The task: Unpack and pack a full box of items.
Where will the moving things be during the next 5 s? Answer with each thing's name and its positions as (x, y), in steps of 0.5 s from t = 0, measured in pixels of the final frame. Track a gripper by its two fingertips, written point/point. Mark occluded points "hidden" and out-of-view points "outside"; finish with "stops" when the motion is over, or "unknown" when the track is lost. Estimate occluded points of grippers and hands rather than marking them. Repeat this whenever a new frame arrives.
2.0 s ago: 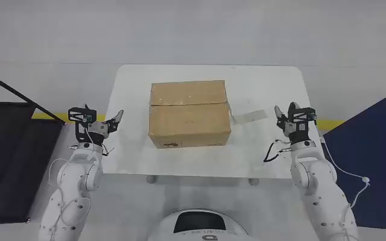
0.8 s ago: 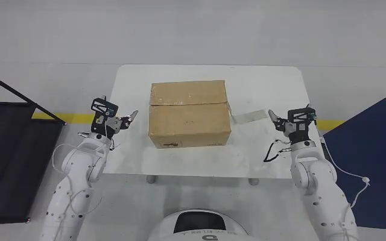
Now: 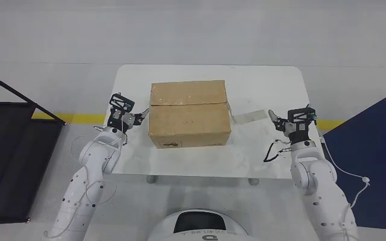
robot's left gripper: (118, 95)/(151, 111) (125, 98)/(154, 119) (132, 110)/(154, 140) (106, 98)/(136, 105) (106, 99)/(137, 105) (106, 99)/(137, 105) (106, 98)/(137, 105) (106, 99)/(137, 105) (106, 99)/(137, 105) (112, 93)/(145, 104) (148, 84)/(177, 109)
robot's right gripper: (267, 110)/(305, 104) (267, 110)/(305, 104) (267, 110)/(305, 104) (267, 108)/(305, 102) (253, 100)/(291, 93) (226, 105)/(257, 87) (223, 105)/(253, 86) (224, 81)/(258, 63) (216, 74)/(246, 61) (217, 80)/(246, 67) (230, 109)/(256, 94)

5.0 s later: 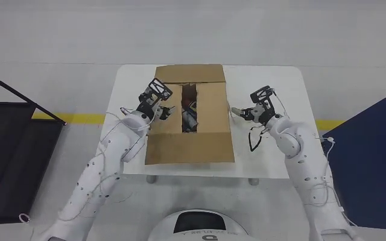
robot's left gripper: (148, 84)/(177, 109) (172, 92)/(199, 116) (165, 86)/(195, 107) (181, 93)/(205, 117) (180, 84)/(211, 107) (166, 90)/(195, 113) (171, 89)/(197, 112) (181, 88)/(207, 112) (189, 84)/(217, 110) (166, 85)/(194, 106) (183, 93)/(207, 116)
robot's right gripper: (230, 109)/(256, 94) (223, 114)/(247, 96) (222, 118)/(244, 98) (219, 120)/(240, 100) (219, 123)/(239, 103) (219, 123)/(240, 103) (220, 123)/(241, 103) (218, 123)/(239, 103) (217, 124)/(237, 103) (219, 123)/(240, 102) (220, 123)/(241, 103)

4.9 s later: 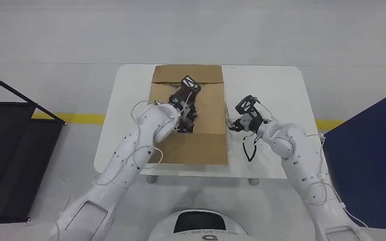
robot's left gripper: (178, 91)/(202, 114) (187, 89)/(212, 111) (166, 85)/(191, 110) (172, 93)/(194, 118) (182, 93)/(203, 119) (194, 88)/(216, 117) (214, 88)/(236, 118) (187, 67)/(218, 92) (121, 78)/(156, 91) (96, 86)/(128, 92) (96, 86)/(128, 92)
robot's right gripper: (219, 124)/(240, 103) (220, 124)/(240, 103) (219, 123)/(240, 102) (219, 122)/(240, 101) (220, 122)/(241, 101) (219, 124)/(240, 103) (259, 118)/(286, 104) (272, 118)/(303, 102) (244, 104)/(280, 77) (214, 101)/(245, 73) (200, 112)/(221, 77)

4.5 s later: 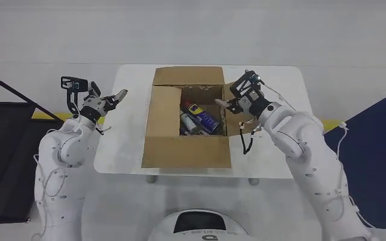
robot's left gripper: (96, 86)/(128, 92) (96, 86)/(128, 92) (96, 86)/(128, 92) (96, 86)/(128, 92) (96, 86)/(128, 92) (96, 86)/(128, 92) (89, 88)/(121, 90) (83, 90)/(110, 93) (95, 88)/(129, 90) (108, 83)/(140, 88) (108, 83)/(140, 88)
robot's right gripper: (214, 101)/(245, 73) (200, 112)/(221, 77) (194, 117)/(198, 82) (183, 118)/(184, 84) (168, 111)/(174, 75) (146, 110)/(154, 71) (140, 112)/(147, 74) (139, 123)/(141, 86) (139, 103)/(148, 64) (172, 109)/(186, 67) (171, 109)/(186, 67)

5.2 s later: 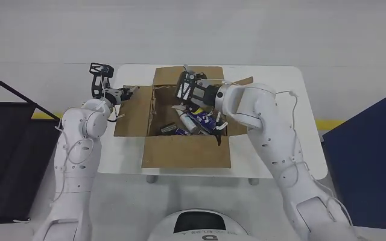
blue spray can with red cap: (202, 117) (202, 117) (202, 117) (202, 117) (202, 117) (200, 119) (200, 119) (197, 109) (194, 100) (229, 82) (288, 95)
robot's right gripper: (171, 109)/(186, 67) (172, 115)/(193, 85) (181, 119)/(199, 102) (190, 122)/(211, 106) (193, 122)/(208, 109) (194, 123)/(206, 114) (193, 123)/(204, 113) (181, 116)/(191, 106) (177, 114)/(185, 97) (219, 89)/(236, 74) (278, 98)/(297, 91)

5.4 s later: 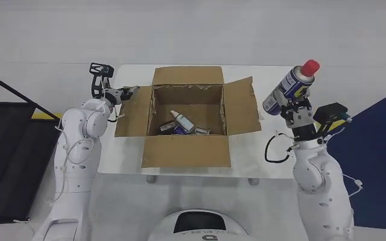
blue spray can with red cap: (289, 89) (281, 83) (284, 85) (286, 87) (286, 88) (288, 89) (288, 92) (287, 97) stops
robot's right gripper: (278, 89)/(297, 85) (273, 80)/(289, 81) (277, 82)/(292, 83) (279, 84)/(293, 87) (278, 87)/(292, 90) (279, 90)/(293, 93) (278, 92)/(292, 95) (276, 96)/(301, 101) (286, 97)/(314, 101) (279, 95)/(312, 92) (260, 94)/(293, 88)

